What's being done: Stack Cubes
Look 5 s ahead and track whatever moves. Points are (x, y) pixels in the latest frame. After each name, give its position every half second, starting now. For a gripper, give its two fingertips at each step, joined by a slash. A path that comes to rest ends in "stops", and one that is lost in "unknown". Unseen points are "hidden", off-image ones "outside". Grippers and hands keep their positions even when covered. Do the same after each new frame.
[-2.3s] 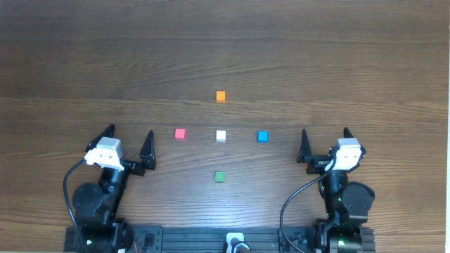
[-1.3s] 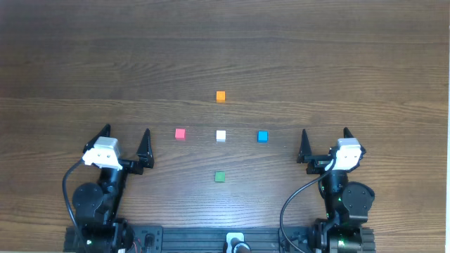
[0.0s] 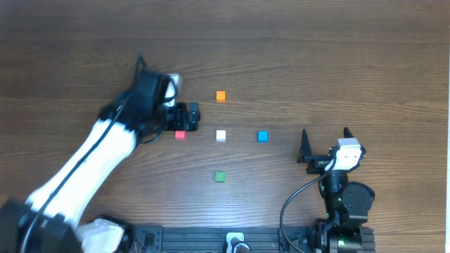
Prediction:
robot's left gripper: (168, 114)/(200, 114) (168, 131)/(199, 130) (168, 135)/(194, 134) (172, 135)/(193, 136) (173, 135)/(190, 135) (176, 135)/(186, 134) (181, 134)/(188, 134) (196, 127)/(202, 127) (219, 126)/(225, 126) (219, 132)/(225, 131) (221, 135)/(227, 134)

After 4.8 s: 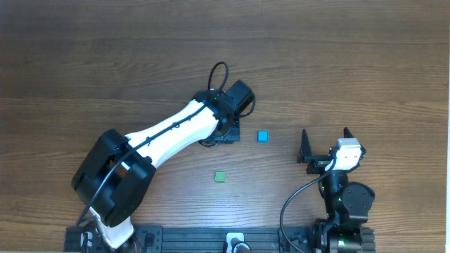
robot's left gripper: (221, 134)/(227, 134) (221, 135)/(227, 135) (220, 134)/(227, 133) (220, 133)/(227, 133) (216, 134)/(230, 133) (215, 112)/(238, 110) (211, 90)/(230, 88) (216, 95)/(235, 94) (216, 97)/(230, 96) (219, 98)/(226, 97) (219, 101)/(225, 100)

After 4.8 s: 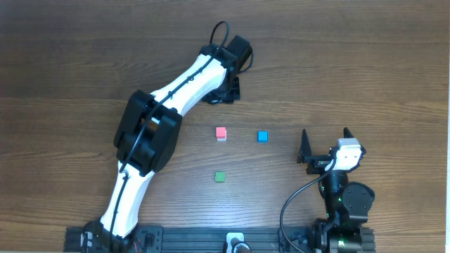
robot's left gripper: (220, 99)/(226, 98) (226, 101)/(234, 101) (221, 129)/(229, 128) (219, 129)/(226, 128) (220, 131)/(227, 130) (220, 131)/(227, 130) (221, 131)/(227, 130) (221, 131)/(227, 130) (215, 132)/(233, 129) (193, 101)/(224, 91) (96, 50)/(126, 26)

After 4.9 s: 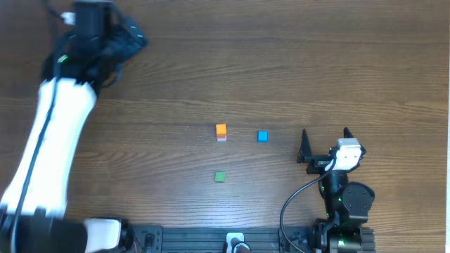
robot's left gripper: (113, 55)/(141, 32) (65, 90)/(103, 78) (99, 116)/(139, 117) (109, 124)/(146, 127) (113, 126)/(149, 129) stops
robot's right gripper: (306, 131)/(343, 129) (306, 131)/(343, 129) (306, 131)/(343, 129) (306, 131)/(343, 129) (306, 131)/(343, 129) (306, 131)/(343, 129) (300, 132)/(331, 133) (296, 142)/(326, 151) (261, 154)/(295, 154) (214, 167)/(250, 164) (200, 175)/(234, 174)

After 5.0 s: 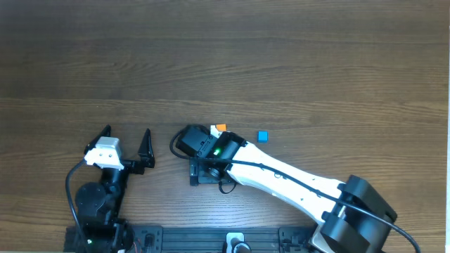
robot's right gripper: (200, 175)/(234, 174) (202, 174)/(235, 176) (206, 177)/(238, 179) (206, 179)/(237, 180) (208, 179)/(234, 181) (215, 180)/(227, 181) (217, 181)/(223, 181) (226, 183)/(230, 183) (217, 149)/(221, 149) (224, 130)/(228, 129) (221, 128)/(225, 127)

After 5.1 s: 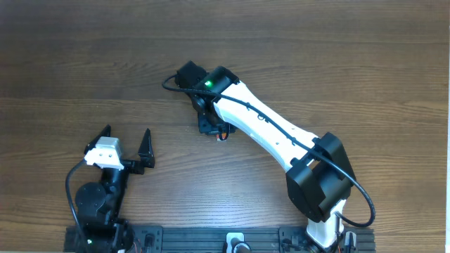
robot's right gripper: (221, 128)/(225, 127) (220, 128)/(224, 128) (219, 128)/(223, 128) (220, 130)/(224, 129) (219, 130)/(224, 130) (220, 131)/(224, 130) (218, 131)/(226, 130) (215, 131)/(228, 130) (208, 124)/(235, 120) (231, 120)/(268, 119) (246, 135)/(278, 136)

